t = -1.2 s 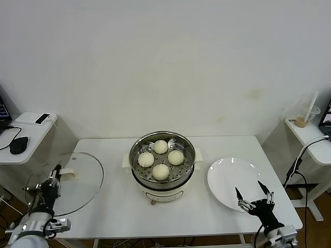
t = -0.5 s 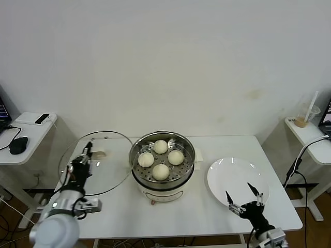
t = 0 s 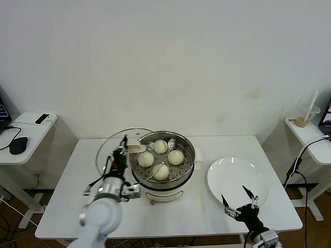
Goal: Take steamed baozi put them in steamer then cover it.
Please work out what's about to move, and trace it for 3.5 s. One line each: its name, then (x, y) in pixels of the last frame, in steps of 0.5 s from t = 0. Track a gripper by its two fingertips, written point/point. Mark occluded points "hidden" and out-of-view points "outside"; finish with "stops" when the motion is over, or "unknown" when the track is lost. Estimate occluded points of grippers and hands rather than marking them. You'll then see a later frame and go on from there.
glass lid with cream handle: (131, 157) (152, 153) (159, 154) (162, 156) stops
robot's left gripper: (124, 138)/(125, 139) (150, 133)/(151, 134) (158, 138)/(158, 139) (160, 138)/(161, 139) (160, 135)/(161, 144) (157, 137)/(161, 152) (124, 145)/(142, 159) (79, 178)/(106, 180)
robot's right gripper: (245, 187)/(224, 195) (244, 189)/(224, 196) (244, 190)/(224, 198) (243, 191)/(223, 199) (242, 191)/(222, 199) (241, 193)/(221, 200) (239, 194)/(219, 202) (235, 195)/(215, 204)

